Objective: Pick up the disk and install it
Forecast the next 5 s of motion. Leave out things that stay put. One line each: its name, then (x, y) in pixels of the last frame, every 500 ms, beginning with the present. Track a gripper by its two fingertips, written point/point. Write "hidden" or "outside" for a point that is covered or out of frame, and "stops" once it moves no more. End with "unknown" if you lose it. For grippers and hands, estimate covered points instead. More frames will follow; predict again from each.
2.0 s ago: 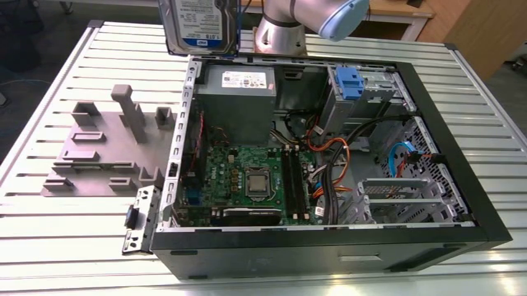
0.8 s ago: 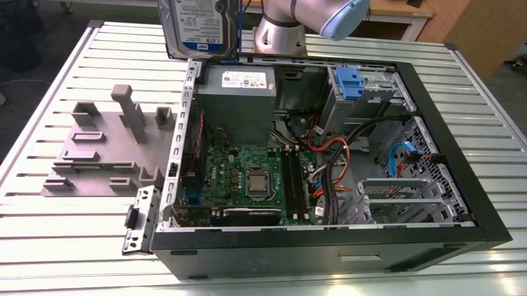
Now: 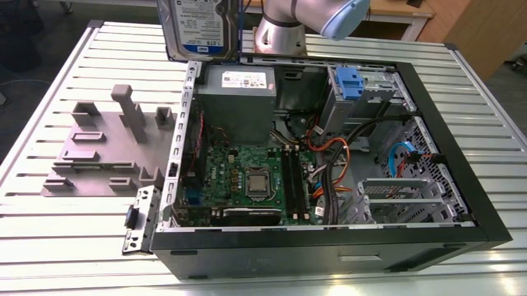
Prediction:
hard disk in blue caddy: (199, 9) (199, 10) (199, 11) (199, 12) (199, 14) (200, 15) (203, 16) (206, 17) (211, 17) (215, 18) (220, 18)
gripper: outside outside outside outside outside outside outside outside outside outside/(184, 0) outside/(188, 0)

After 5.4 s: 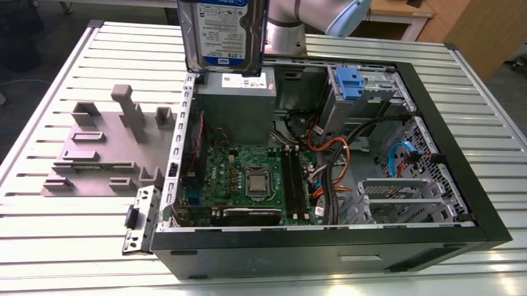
hard disk in blue caddy: (223, 18) (227, 18) (231, 18) (236, 19) (240, 19) (244, 20) (248, 20) (252, 20) (256, 21) (260, 21) (264, 22)
gripper: outside/(193, 1) outside/(197, 1) outside/(201, 2) outside/(205, 2) outside/(209, 2) outside/(213, 3) outside/(217, 3) outside/(222, 3) outside/(226, 4) outside/(231, 4) outside/(236, 5)

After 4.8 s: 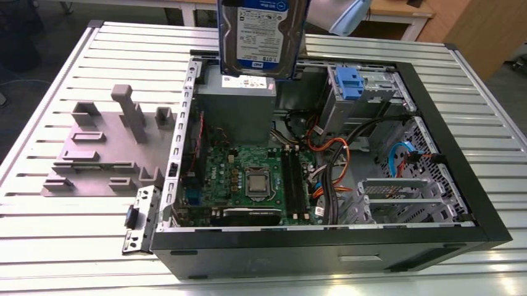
hard disk in blue caddy: (263, 21) (267, 22) (272, 22) (277, 23) (280, 24) (283, 25) (286, 28) (289, 29) (292, 30) stops
gripper: outside/(234, 5) outside/(239, 5) outside/(243, 5) outside/(248, 6) outside/(252, 7) outside/(255, 9) outside/(257, 11) (262, 1)/(260, 13) (267, 2)/(265, 13) stops

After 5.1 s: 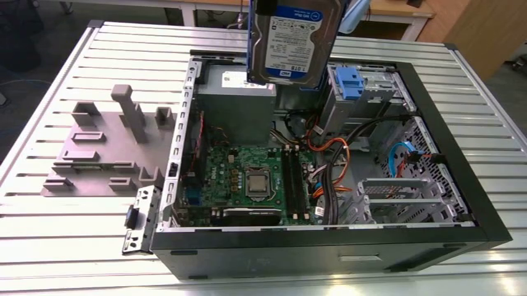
hard disk in blue caddy: (295, 30) (295, 32) (296, 34) (296, 36) (298, 38) (301, 39) (303, 39) (304, 39) (305, 40) (305, 44) (306, 48)
gripper: (268, 2)/(267, 13) (269, 2)/(267, 13) (269, 3)/(267, 15) (269, 7)/(268, 19) (271, 10)/(269, 22) (276, 12)/(275, 24) (276, 12)/(275, 24) (276, 12)/(275, 24) (277, 13)/(276, 25) (278, 16)/(277, 29) (279, 20)/(278, 33)

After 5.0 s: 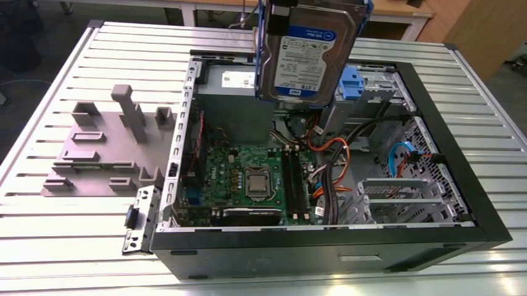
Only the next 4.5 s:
hard disk in blue caddy: (306, 48) (307, 51) (307, 52) (307, 52) (308, 53) (309, 54) (312, 55) (315, 57) (318, 58) (321, 59)
gripper: (279, 20)/(278, 33) (279, 24)/(278, 37) (280, 25)/(279, 38) (280, 25)/(279, 38) (280, 26)/(279, 39) (281, 27)/(279, 40) (281, 27)/(280, 40) (281, 28)/(280, 41) (284, 29)/(283, 43) (292, 32)/(292, 45)

